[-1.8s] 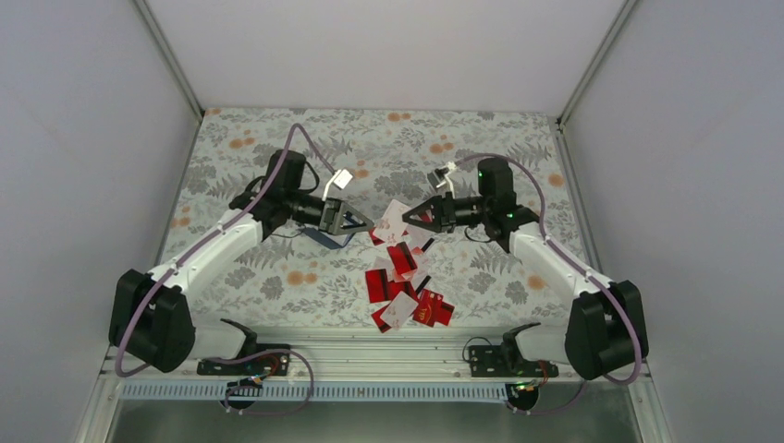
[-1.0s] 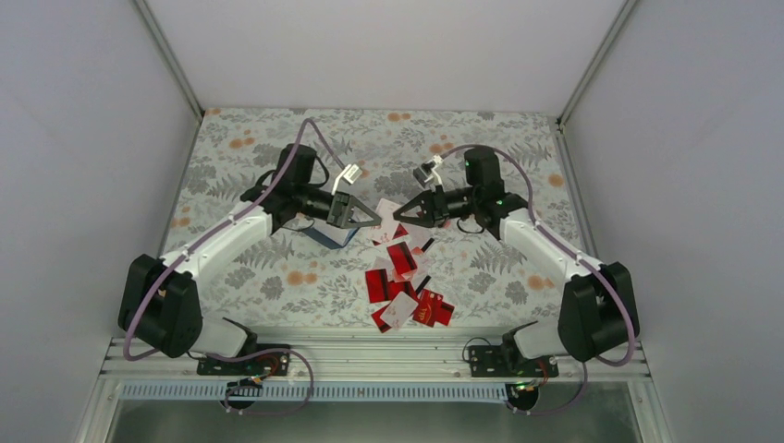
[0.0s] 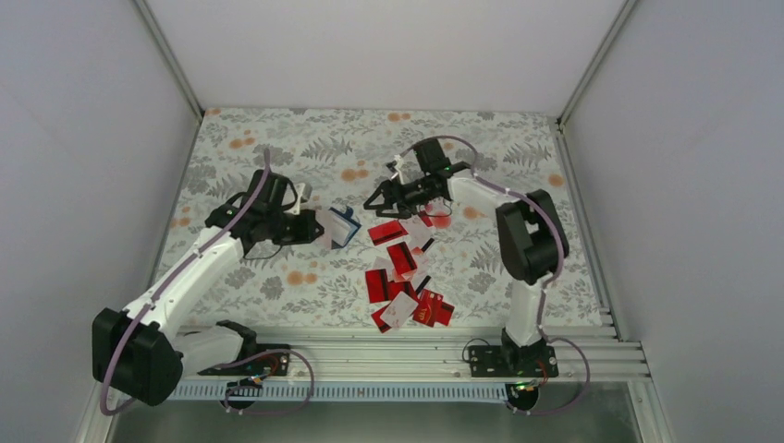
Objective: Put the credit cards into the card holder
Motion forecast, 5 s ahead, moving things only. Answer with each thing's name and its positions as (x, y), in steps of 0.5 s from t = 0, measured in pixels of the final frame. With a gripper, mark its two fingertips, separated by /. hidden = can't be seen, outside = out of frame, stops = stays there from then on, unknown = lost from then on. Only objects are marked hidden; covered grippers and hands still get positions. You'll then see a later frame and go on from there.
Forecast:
white credit card: (323, 231) (311, 242) (300, 251) (301, 250) (300, 248) (294, 236) (288, 224) (297, 211) (305, 209) (299, 236) (299, 243)
blue card holder: (330, 231) (330, 231) (330, 231) (330, 231) (329, 232) (326, 236) (322, 239) (319, 241) stops
robot's left gripper: (321, 230)/(322, 230) (292, 248)/(292, 248) (294, 256)/(295, 256) (297, 253)/(297, 253) (296, 252)/(297, 252) (287, 240)/(288, 240) (279, 226)/(279, 226) (290, 209)/(291, 209) (300, 206)/(300, 206) (299, 239)/(299, 238) (296, 249)/(297, 248)
robot's right gripper: (364, 207)/(377, 214) (344, 211)/(358, 215) (340, 219)/(355, 224) (337, 227)/(354, 232) (331, 227)/(348, 232) (317, 234)/(332, 236) (309, 250)/(325, 250) (308, 251)/(324, 251) (306, 257)/(321, 254) (304, 254)/(320, 252) (303, 237)/(319, 237)

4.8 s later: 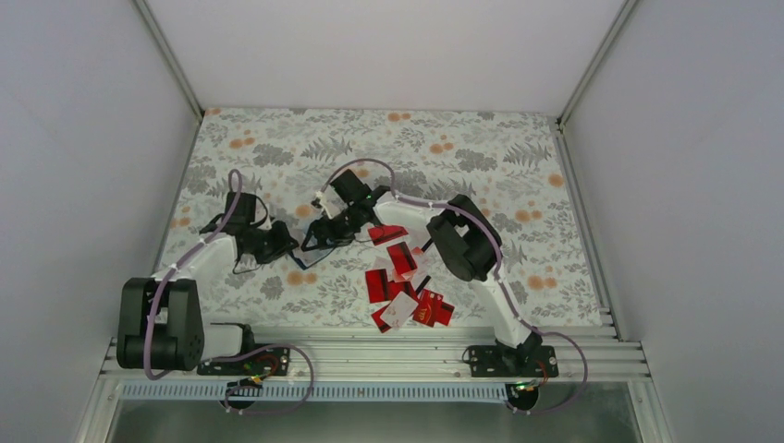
robot's left gripper: (296, 244)/(296, 244) (300, 245)/(300, 245) (307, 249)/(308, 248) (310, 247)/(310, 247) (306, 242)/(307, 242) (308, 240)/(308, 239) (307, 241)/(307, 241) (309, 244)/(309, 244) (304, 234)/(305, 234) (304, 251)/(304, 251) (311, 254)/(311, 254)
robot's right gripper: (304, 248)/(320, 246) (310, 212)/(325, 214) (322, 225)/(337, 227) (324, 228)/(338, 229) (326, 231)/(339, 232) stops

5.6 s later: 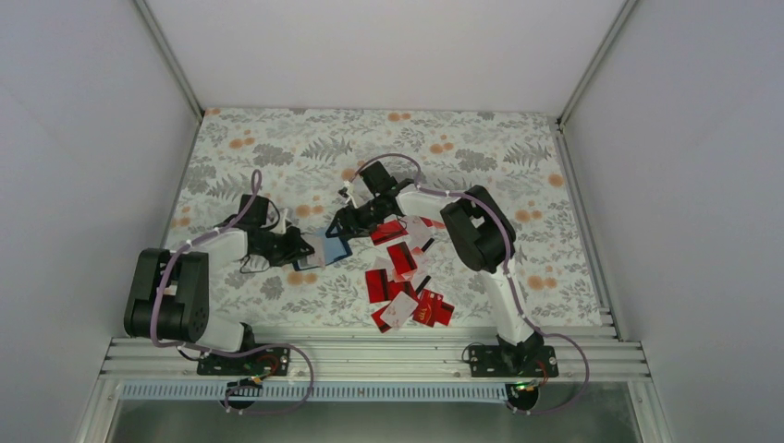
white credit card: (312, 250) (311, 248) (312, 248) (314, 249) (316, 250) (316, 250) (319, 248) (320, 242) (320, 236) (320, 230) (319, 226)
blue card holder: (321, 248) (321, 248) (321, 248) (322, 248) (323, 249) (325, 248) (326, 247) (323, 243) (320, 237) (317, 231) (316, 227)
robot's left gripper: (312, 251)/(313, 251) (310, 249)/(311, 249) (312, 249)/(312, 249) (313, 249)/(313, 249) (314, 250)/(314, 250) (316, 251)/(316, 250) (320, 250)/(320, 250) (323, 245)/(323, 245) (321, 241)/(321, 241) (319, 233)/(319, 233) (319, 229)/(319, 229)
robot's right gripper: (328, 236)/(341, 237) (329, 238)/(342, 239) (329, 239)/(342, 240) (330, 240)/(342, 241) (331, 240)/(344, 241) (345, 251)/(355, 249) (354, 256)/(358, 256) (352, 254)/(355, 254) (349, 249)/(351, 249) (346, 241)/(348, 241) (346, 240)/(348, 240)

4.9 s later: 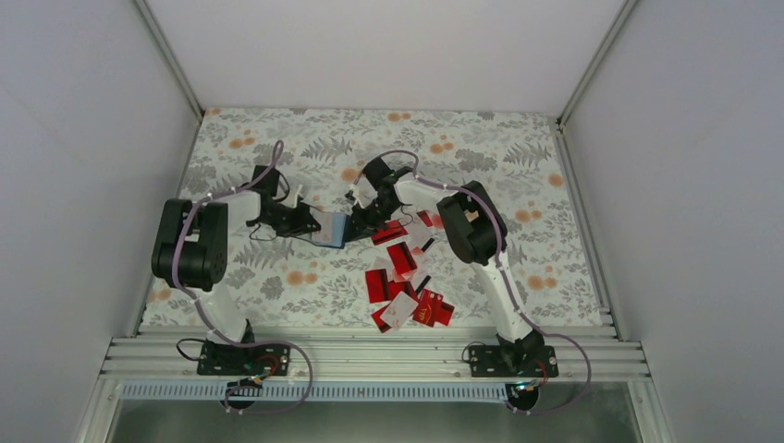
white credit card: (320, 226) (317, 225) (312, 231) (319, 233) (322, 234) (320, 235) (306, 240) (297, 247) stops
blue card holder: (316, 228) (315, 226) (316, 230) (320, 232) (321, 234) (318, 234) (306, 239) (294, 246) stops
robot's left gripper: (319, 230)/(320, 229) (315, 227)/(316, 227) (314, 231)/(314, 231) (320, 234)/(321, 234) (322, 234)/(324, 233) (320, 233)/(333, 223) (305, 239)/(334, 224) (290, 247)/(324, 236) (287, 250)/(316, 243) (290, 249)/(310, 245) (289, 245)/(306, 241)
robot's right gripper: (346, 240)/(348, 240) (345, 238)/(346, 238) (346, 229)/(348, 229) (347, 228)/(348, 228) (348, 228)/(349, 228) (347, 228)/(348, 228) (340, 234)/(341, 234) (340, 233)/(341, 233) (343, 233)/(344, 233) (326, 233)/(327, 233) (320, 235)/(322, 235)

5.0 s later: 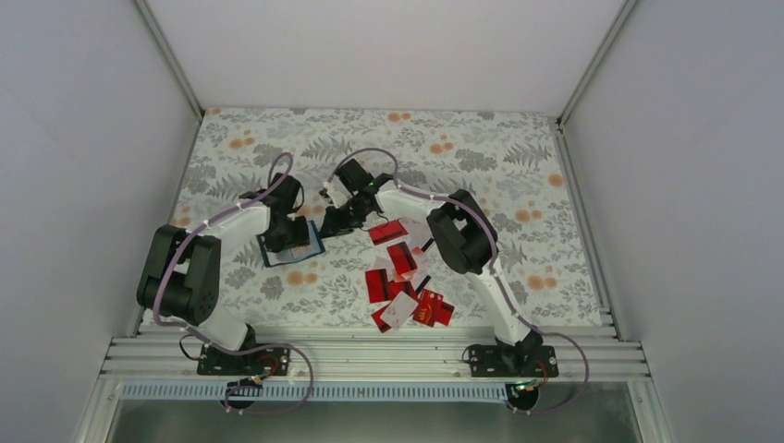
white credit card: (295, 246) (296, 245) (301, 242) (313, 241) (320, 241) stops
blue card holder: (292, 244) (292, 244) (295, 240) (305, 239) (310, 240) (310, 242) stops
robot's left gripper: (289, 245)/(306, 242) (292, 247)/(306, 244) (298, 244)/(311, 240) (308, 241)/(320, 237) (309, 243)/(327, 236) (303, 234)/(319, 230) (303, 243)/(308, 242) stops
robot's right gripper: (321, 236)/(322, 236) (323, 240)/(324, 240) (324, 240)/(325, 240) (331, 239)/(332, 239) (337, 237)/(338, 237) (328, 232)/(332, 231) (324, 227)/(332, 228) (324, 232)/(333, 233) stops

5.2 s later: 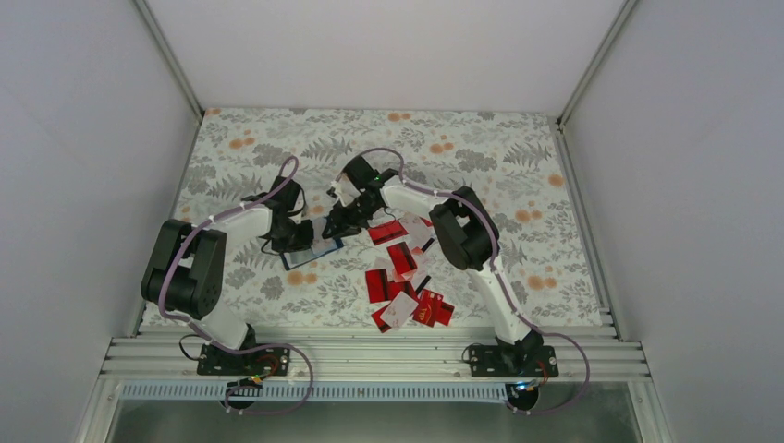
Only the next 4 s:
white credit card: (321, 244) (323, 242) (327, 241) (330, 240) (331, 241) (331, 241) (332, 237) (333, 233) hidden
robot's left gripper: (308, 246)/(308, 246) (308, 246)/(309, 246) (317, 242)/(317, 242) (314, 234)/(315, 234) (291, 230)/(293, 229) (277, 220)/(279, 219) (277, 227)/(282, 225) (320, 240)/(331, 241) (369, 282)/(376, 286)
robot's right gripper: (324, 237)/(331, 238) (324, 238)/(331, 238) (320, 240)/(327, 239) (322, 239)/(330, 238) (314, 237)/(322, 236) (287, 235)/(295, 235) (318, 233)/(327, 230) (387, 254)/(408, 256) (410, 303)/(428, 317)

